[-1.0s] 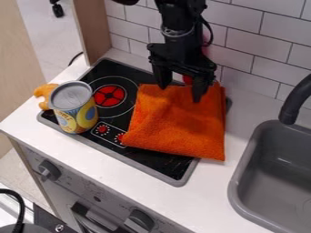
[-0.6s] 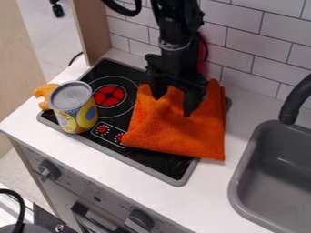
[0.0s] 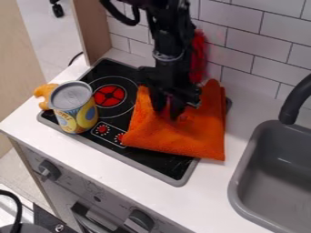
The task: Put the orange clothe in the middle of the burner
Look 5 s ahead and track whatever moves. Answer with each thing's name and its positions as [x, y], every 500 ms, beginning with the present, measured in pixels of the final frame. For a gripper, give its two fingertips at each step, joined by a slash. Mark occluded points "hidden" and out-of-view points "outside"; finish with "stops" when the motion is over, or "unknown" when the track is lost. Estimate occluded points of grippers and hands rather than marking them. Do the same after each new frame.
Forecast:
orange cloth: [179, 120] [178, 120] [178, 120] [167, 116] [152, 113] [148, 106] [148, 96] [139, 89] [135, 87] [136, 90] [136, 93]
black robot gripper: [158, 111]/[174, 119] [171, 130]/[178, 133] [172, 135]/[178, 137] [156, 127]/[161, 130] [135, 120]/[139, 123] [130, 112]/[134, 114] [132, 99]/[135, 102] [121, 91]/[124, 95] [118, 89]/[121, 93] [120, 82]/[127, 94] [123, 75]/[134, 96]

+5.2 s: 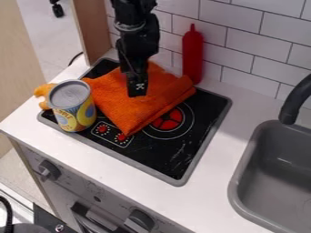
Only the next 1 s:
black robot gripper: [124, 72]/[137, 96] [134, 90]/[152, 114] [140, 100]/[161, 125]

